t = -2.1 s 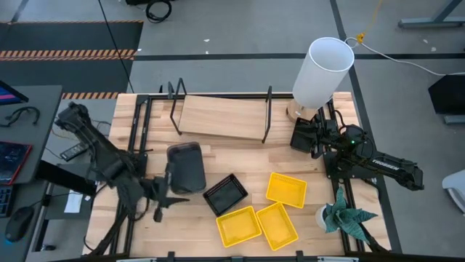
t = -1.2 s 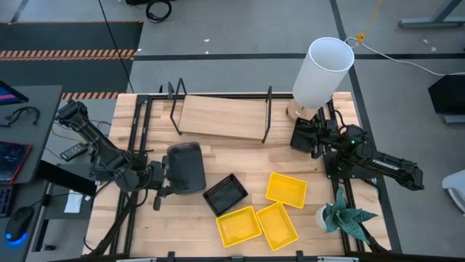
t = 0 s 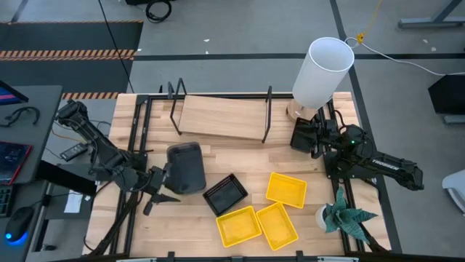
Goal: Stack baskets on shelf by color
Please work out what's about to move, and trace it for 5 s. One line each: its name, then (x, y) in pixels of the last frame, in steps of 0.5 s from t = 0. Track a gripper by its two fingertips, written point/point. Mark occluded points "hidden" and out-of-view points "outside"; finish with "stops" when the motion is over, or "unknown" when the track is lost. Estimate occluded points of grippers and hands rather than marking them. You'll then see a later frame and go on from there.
robot's left gripper: (182, 195)/(179, 201) (174, 188)/(171, 196) (170, 179)/(168, 184) (170, 171)/(169, 171) stops
robot's right gripper: (295, 131)/(295, 126) (295, 131)/(295, 126) (295, 131)/(295, 126) (295, 131)/(295, 126) (297, 127)/(297, 123) (296, 127)/(295, 124) (290, 132)/(291, 129) (294, 130)/(296, 127) (295, 148)/(298, 144) (296, 154)/(301, 147) (297, 152)/(299, 147)

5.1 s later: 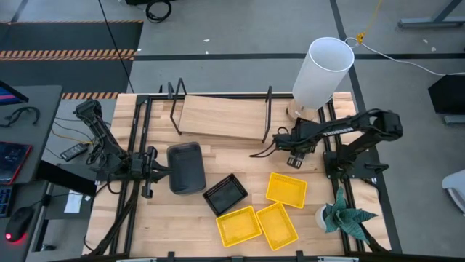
black perforated basket: (304, 135) (304, 138) (302, 134) (290, 142) (255, 160) (234, 183) (235, 185) (240, 175) (243, 169) stops
black perforated basket: (225, 194) (225, 194) (225, 194) (225, 194) (225, 194) (225, 194) (231, 189) (240, 178) (243, 172) stops
robot's right gripper: (297, 152)/(299, 148) (297, 155)/(297, 155) (294, 152)/(294, 152) (286, 163)/(286, 163) (256, 180)/(256, 180) (235, 206)/(235, 206) (234, 208)/(234, 208) (239, 194)/(239, 193) (239, 190)/(239, 190) (242, 185)/(242, 185) (254, 183)/(254, 183)

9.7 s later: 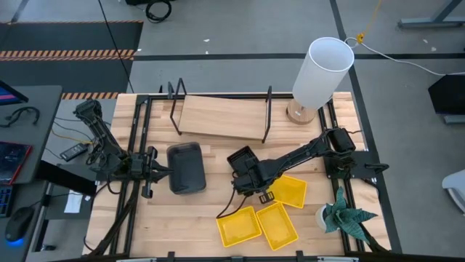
black perforated basket: (247, 165) (247, 165) (247, 164) (246, 161) (239, 149) (237, 134) (242, 119) (247, 115) (253, 116) stops
black perforated basket: (247, 166) (247, 166) (247, 165) (246, 162) (239, 149) (237, 134) (242, 120) (247, 115) (253, 117) stops
robot's right gripper: (257, 184)/(255, 179) (257, 184)/(255, 181) (256, 184)/(255, 181) (253, 182)/(253, 181) (242, 174)/(242, 173) (238, 154)/(238, 153) (240, 137)/(241, 137) (245, 132)/(245, 131) (253, 133)/(253, 132) stops

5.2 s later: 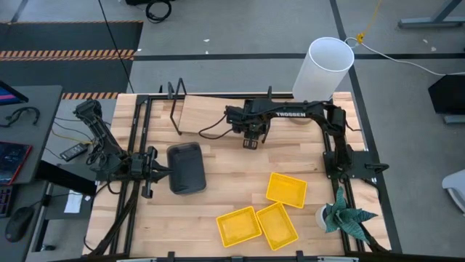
robot's right gripper: (251, 135)/(252, 130) (239, 139)/(241, 131) (228, 156)/(229, 148) (225, 167)/(225, 158) (217, 172)/(217, 163) (204, 163)/(204, 153) (215, 172)/(215, 163) (214, 170)/(214, 160) (213, 155)/(214, 146) (206, 171)/(205, 162) (207, 200)/(205, 190)

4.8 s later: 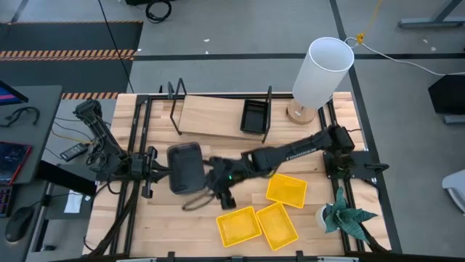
robot's left gripper: (173, 170)/(173, 172) (173, 170)/(173, 172) (173, 170)/(173, 172) (172, 170)/(172, 172) (172, 156)/(172, 157) (176, 156)/(176, 156) (178, 169)/(178, 169) (180, 170)/(180, 171) (183, 163)/(183, 163) stops
robot's right gripper: (206, 195)/(204, 185) (212, 204)/(210, 194) (235, 175)/(235, 166) (258, 163)/(258, 155) (276, 153)/(276, 145) (280, 151)/(279, 144) (284, 149)/(283, 142) (287, 147)/(286, 140) (287, 139)/(287, 133) (281, 148)/(283, 144) (270, 174)/(271, 169)

